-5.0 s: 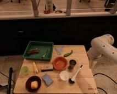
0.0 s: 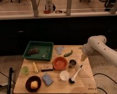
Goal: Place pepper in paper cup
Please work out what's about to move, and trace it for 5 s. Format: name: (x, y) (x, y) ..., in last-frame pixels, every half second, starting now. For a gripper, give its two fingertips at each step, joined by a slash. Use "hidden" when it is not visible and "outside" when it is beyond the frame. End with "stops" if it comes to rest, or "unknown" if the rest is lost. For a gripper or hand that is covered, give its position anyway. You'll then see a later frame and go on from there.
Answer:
robot's right gripper: (82, 61)/(79, 50) (81, 61)/(79, 50) (81, 60)/(78, 49) (80, 59)/(77, 48) (79, 59)/(76, 48) (78, 58)/(75, 48) (77, 58)/(75, 48) (76, 58)/(74, 48) (76, 58)/(74, 49) (76, 58)/(74, 49) (76, 58)/(74, 50)

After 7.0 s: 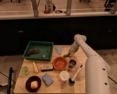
green pepper: (68, 55) (69, 55) (69, 55) (69, 55) (70, 55) (70, 55) (71, 55) (70, 57) (70, 59) (69, 62) (69, 64)
robot's right gripper: (70, 58)/(69, 55) (70, 56)/(69, 55) (70, 53)/(70, 53) (70, 52)/(70, 52) (71, 53)/(70, 52) (72, 54)/(71, 53) (72, 55)/(72, 55) (72, 57)/(71, 56) (71, 59)/(71, 58) (70, 61)/(70, 60) (69, 64)/(69, 63)

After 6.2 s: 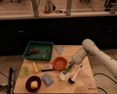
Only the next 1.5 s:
green pepper: (67, 70) (67, 71) (67, 72) (66, 74)
robot's right gripper: (69, 70)/(68, 70) (69, 72)/(68, 71) (68, 73)/(68, 72) (68, 74)/(67, 74)

